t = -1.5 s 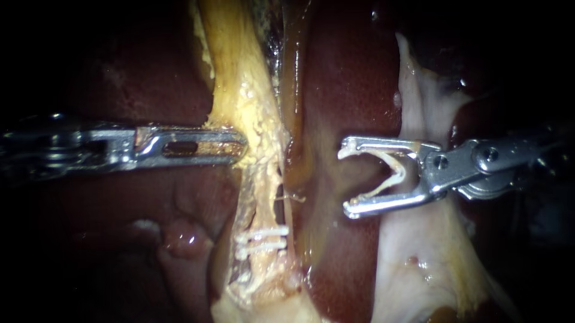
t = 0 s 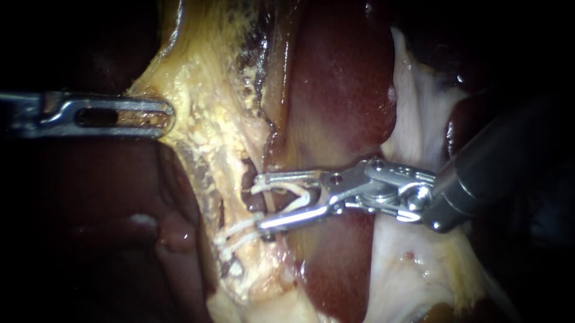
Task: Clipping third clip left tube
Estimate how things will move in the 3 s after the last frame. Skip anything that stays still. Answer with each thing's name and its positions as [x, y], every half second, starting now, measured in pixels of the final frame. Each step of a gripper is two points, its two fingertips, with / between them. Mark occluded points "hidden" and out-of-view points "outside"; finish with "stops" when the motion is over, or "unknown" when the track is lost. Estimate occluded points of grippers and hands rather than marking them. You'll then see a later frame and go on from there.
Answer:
white surgical clip: [286, 199] [271, 209] [256, 219] [243, 225] [225, 223] [211, 195] [205, 196]
right gripper: [255, 180]/[258, 229] [240, 191]/[242, 239] [225, 202]/[226, 250] [210, 210]/[214, 255] [187, 214]/[202, 248] [176, 190]/[186, 214] [171, 196]/[179, 212]

